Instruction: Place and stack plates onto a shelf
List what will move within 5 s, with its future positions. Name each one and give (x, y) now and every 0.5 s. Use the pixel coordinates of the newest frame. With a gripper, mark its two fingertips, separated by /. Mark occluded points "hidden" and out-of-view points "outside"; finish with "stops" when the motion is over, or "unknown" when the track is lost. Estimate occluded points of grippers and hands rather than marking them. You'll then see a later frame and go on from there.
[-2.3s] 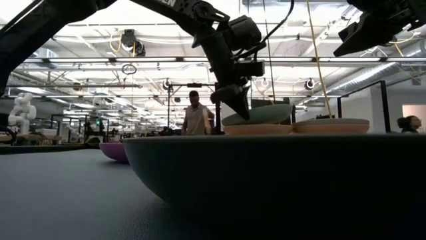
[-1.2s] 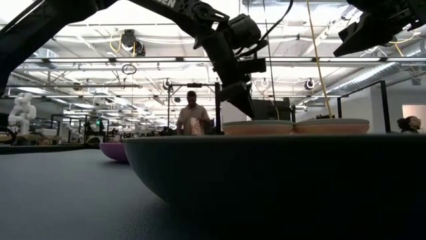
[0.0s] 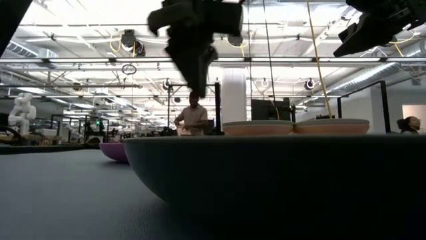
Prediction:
purple plate: (157, 151) (157, 151) (157, 151) (155, 151) (166, 150) (188, 124) (226, 68) (256, 28) (266, 23) (273, 12) (268, 24)
robot's left gripper: (205, 100)/(201, 99) (175, 136)/(168, 137) (159, 143)/(152, 146) (159, 160)/(153, 165) (163, 158)/(162, 159) (165, 145)/(164, 146) (209, 55)/(208, 55) (242, 18)/(242, 18) (257, 21)/(257, 21) (273, 3)/(273, 4) (270, 16)/(270, 16)
robot's right gripper: (335, 54)/(335, 54) (335, 54)/(335, 54) (335, 54)/(335, 54) (335, 54)/(335, 54) (335, 65)/(335, 65) (347, 72)/(347, 72) (367, 78)/(367, 78) (377, 75)/(377, 75) (377, 75)/(377, 75) (374, 74)/(374, 74) (373, 74)/(373, 74)

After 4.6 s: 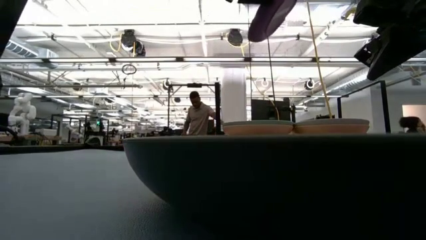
purple plate: (274, 9) (266, 28) (271, 45) (267, 77) (264, 98) (261, 105) (258, 108) (260, 111) (261, 115) (258, 123) (258, 123)
robot's left gripper: (273, 1)/(274, 1) (267, 23)/(268, 23) (274, 38)/(274, 38) (270, 78)/(270, 78) (267, 95)/(267, 95) (261, 106)/(261, 106) (257, 109)/(257, 109) (256, 110)/(256, 111) (256, 109)/(256, 111) (262, 104)/(263, 106) (275, 71)/(277, 70)
robot's right gripper: (373, 74)/(373, 74) (373, 74)/(373, 74) (372, 73)/(372, 73) (371, 73)/(371, 73) (371, 73)/(371, 73) (371, 73)/(371, 73) (371, 73)/(371, 73) (371, 73)/(371, 73) (371, 73)/(371, 73) (372, 73)/(372, 73) (391, 95)/(389, 96)

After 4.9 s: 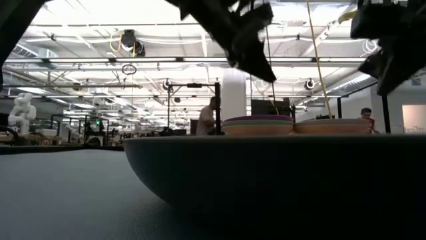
purple plate: hidden hidden hidden hidden hidden hidden hidden hidden (371, 115) (358, 96) (335, 65)
robot's left gripper: (273, 82)/(275, 81) (272, 67)/(275, 65) (246, 84)/(250, 81) (236, 89)/(240, 86) stops
robot's right gripper: (384, 88)/(383, 89) outside/(421, 106) outside outside outside outside outside outside (425, 105)/(425, 105) (395, 68)/(395, 68) (367, 39)/(367, 39)

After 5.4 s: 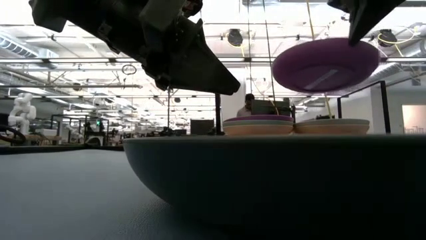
purple plate: (326, 65) (306, 63) (300, 69) (312, 88) (325, 106) (327, 113) (331, 118) stops
robot's left gripper: (234, 89)/(238, 86) (234, 89)/(238, 86) (234, 89)/(238, 86) (232, 90)/(235, 87) (231, 91)/(235, 88) (231, 91)/(235, 88) (231, 91)/(235, 88) (231, 91)/(235, 88) (231, 91)/(235, 88) (229, 97)/(233, 96) (215, 126)/(219, 127)
robot's right gripper: (352, 45)/(352, 45) (323, 44)/(323, 44) (313, 56)/(313, 56) (318, 75)/(318, 75) (330, 94)/(330, 94) (337, 104)/(337, 104) (340, 112)/(340, 112) (335, 111)/(334, 111) (334, 95)/(334, 94) (328, 80)/(326, 81) (354, 99)/(347, 100)

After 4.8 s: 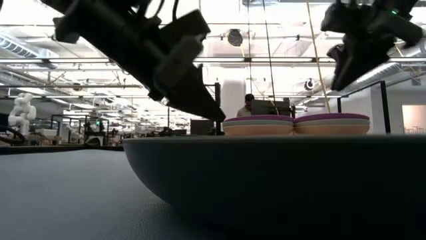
black plate: hidden hidden hidden hidden hidden hidden (164, 113) (177, 77) (193, 40) (221, 5) (253, 9)
robot's left gripper: (221, 117)/(224, 118) (203, 125)/(206, 127) (161, 134)/(160, 141) (160, 142)/(155, 149) (158, 153)/(154, 158) (157, 155)/(156, 155) (157, 112)/(157, 112) (161, 87)/(161, 87) (190, 37)/(190, 37) outside outside
robot's right gripper: (338, 86)/(333, 87) (349, 95)/(342, 96) (348, 95)/(341, 96) (362, 110)/(353, 111) (365, 110)/(356, 111) (365, 110)/(356, 111) (364, 110)/(355, 110) (364, 109)/(355, 110) (364, 109)/(355, 110) (369, 108)/(359, 110) (368, 104)/(358, 107)

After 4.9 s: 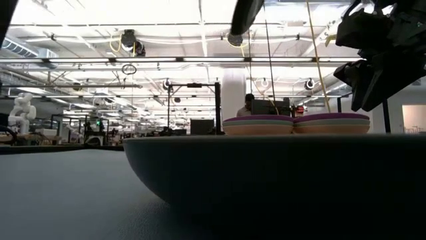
black plate: (250, 2) (268, 36) (266, 67) (258, 83) (260, 93) (253, 100) (255, 106) (257, 111) (258, 114) (258, 117) (258, 119)
robot's left gripper: outside (272, 29)/(272, 29) (271, 63)/(271, 63) (262, 79)/(262, 80) (258, 92)/(258, 92) (252, 98)/(252, 98) (251, 103)/(251, 104) (251, 107)/(251, 108) (254, 104)/(254, 107) (262, 100)/(263, 101) (247, 86)/(248, 88)
robot's right gripper: (367, 104)/(357, 107) (382, 102)/(370, 106) (394, 101)/(379, 106) (394, 101)/(380, 106) (394, 101)/(380, 106) (393, 102)/(379, 106) (393, 102)/(379, 106) (393, 102)/(379, 106) (393, 102)/(379, 106) (392, 102)/(378, 106) (383, 95)/(369, 100)

